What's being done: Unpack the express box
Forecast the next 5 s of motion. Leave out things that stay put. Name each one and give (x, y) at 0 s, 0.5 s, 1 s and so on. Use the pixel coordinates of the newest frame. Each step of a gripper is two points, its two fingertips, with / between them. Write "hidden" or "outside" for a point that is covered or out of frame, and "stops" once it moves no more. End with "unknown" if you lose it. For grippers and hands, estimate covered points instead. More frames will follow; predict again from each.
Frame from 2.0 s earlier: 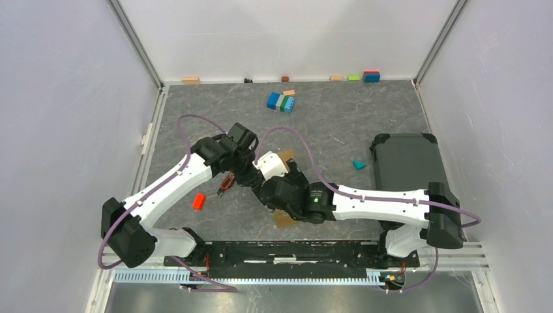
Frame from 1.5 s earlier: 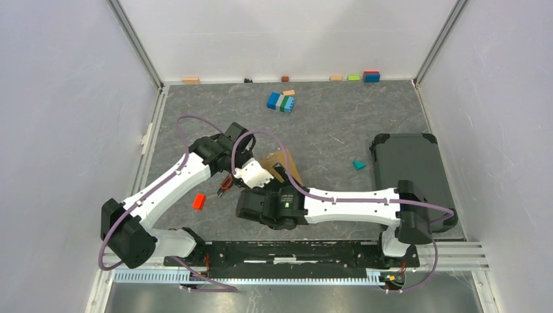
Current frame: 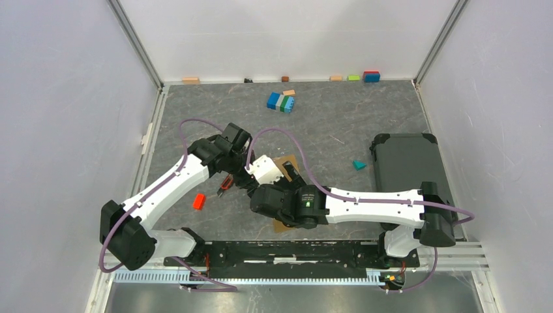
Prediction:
robot's left gripper: (265, 188)/(265, 188) (266, 188)/(266, 188) (266, 188)/(266, 188) (266, 189)/(266, 189) (269, 187)/(269, 187) (271, 186)/(271, 186) (264, 194)/(264, 194) (269, 180)/(269, 180) (267, 177)/(267, 177) (261, 179)/(270, 179) (267, 183)/(267, 183)
robot's right gripper: (268, 193)/(290, 177) (269, 193)/(291, 177) (268, 196)/(290, 180) (270, 195)/(291, 180) (277, 191)/(295, 179) (281, 187)/(298, 175) (304, 160)/(323, 150) (304, 160)/(328, 149) (293, 179)/(313, 170) (294, 180)/(313, 172) (297, 178)/(317, 169)

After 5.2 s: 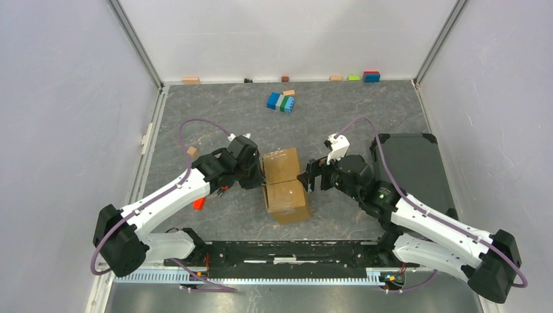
brown cardboard box: (286, 186) (280, 183) (278, 182) (276, 177) (274, 173) (275, 171) (280, 176) (285, 181) stops
robot's left gripper: (268, 183)/(268, 183) (264, 178)/(264, 178) (266, 176)/(266, 176) (267, 173)/(267, 173) (261, 173)/(261, 173) (261, 167)/(261, 167) (270, 170)/(270, 170) stops
robot's right gripper: (299, 175)/(320, 167) (297, 171)/(316, 164) (294, 167)/(314, 160) (274, 169)/(296, 155) (283, 154)/(307, 141) (276, 152)/(291, 136) (275, 166)/(284, 154) (276, 166)/(283, 157) (276, 166)/(283, 158) (278, 168)/(285, 160) (281, 163)/(285, 159)

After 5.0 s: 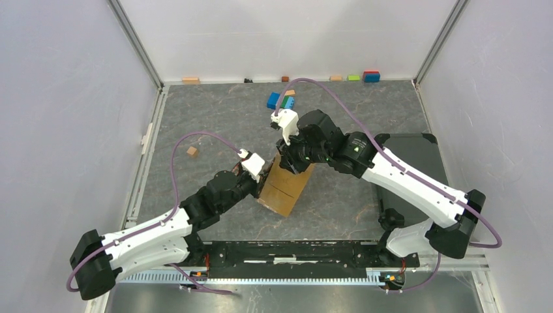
robot's right gripper: (282, 163)/(285, 159) (284, 160)/(284, 160) (284, 172)/(284, 172) (287, 182)/(287, 181) (280, 166)/(286, 158) (281, 170)/(287, 163) (280, 172)/(285, 167) (282, 169)/(286, 165) (283, 170)/(289, 164) (288, 162)/(288, 162) (288, 165)/(288, 165)

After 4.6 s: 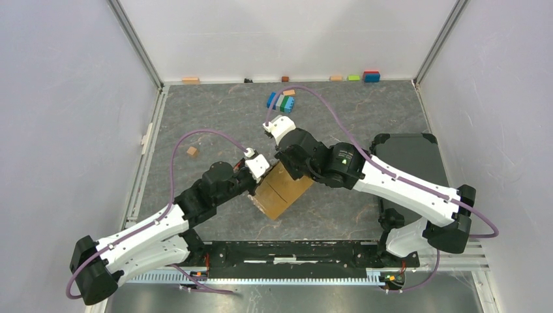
brown cardboard box: (286, 185) (285, 187) (285, 188) (285, 189) (285, 189) (285, 181) (277, 167) (282, 155) (290, 164) stops
robot's left gripper: (272, 169)/(272, 169) (271, 167)/(271, 167) (271, 167)/(271, 167) (274, 166)/(274, 166) (275, 167)/(275, 167) (273, 168)/(273, 168) (267, 157)/(267, 157) (264, 142)/(264, 142) (287, 146)/(287, 146) (291, 147)/(291, 147) (292, 147)/(292, 147)
robot's right gripper: (289, 161)/(289, 161) (289, 168)/(289, 168) (286, 178)/(286, 178) (285, 184)/(285, 184) (284, 187)/(284, 187) (276, 173)/(276, 173) (287, 164)/(311, 147) (300, 164)/(321, 158) (318, 164)/(338, 163) (307, 137)/(327, 140) (302, 137)/(321, 141)

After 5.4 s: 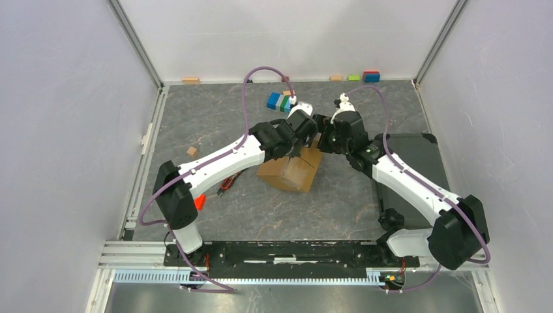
robot's left gripper: (293, 148)/(293, 148) (294, 146)/(294, 146) (297, 150)/(297, 150) (291, 147)/(291, 147) (292, 147)/(292, 147) (292, 147)/(292, 147) (292, 147)/(292, 147) (294, 148)/(294, 148) (294, 151)/(294, 151) (285, 148)/(285, 148) (274, 142)/(275, 142)
robot's right gripper: (299, 138)/(319, 142) (300, 138)/(320, 142) (309, 141)/(309, 141) (309, 149)/(324, 150) (301, 140)/(322, 144) (298, 137)/(319, 143) (296, 139)/(318, 145) (306, 139)/(307, 140) (314, 147)/(314, 147) (331, 153)/(342, 153) (326, 151)/(336, 150)

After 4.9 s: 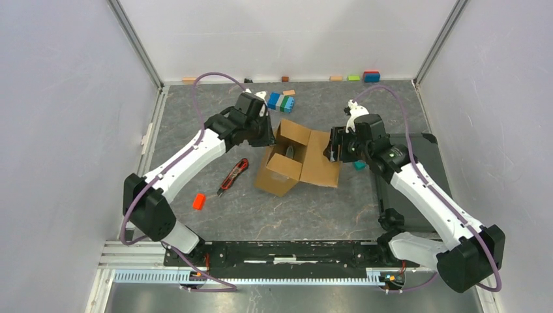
brown cardboard box: (289, 160) (283, 156) (300, 142) (306, 155) (310, 156) (312, 154) (322, 148) (326, 137) (324, 130) (318, 142) (317, 146)
white and blue oval package: (288, 156) (276, 156) (291, 145) (286, 161) hidden hidden (285, 176) (297, 180) (291, 183) stops
robot's left gripper: (276, 142)/(276, 142) (267, 145)/(279, 145) (270, 145)/(275, 145) (266, 154)/(273, 153) (284, 159)/(293, 155) (299, 153)/(302, 151) (310, 144)/(310, 144) (311, 128)/(311, 128) (308, 121)/(308, 121) (307, 141)/(304, 135) (306, 149)/(304, 143)
robot's right gripper: (325, 152)/(340, 151) (322, 139)/(322, 139) (316, 127)/(316, 127) (307, 158)/(307, 158) (308, 155)/(308, 155) (314, 147)/(314, 147) (320, 137)/(337, 137) (356, 138)/(375, 146) (342, 139)/(354, 149) (338, 138)/(347, 147) (337, 140)/(347, 149)

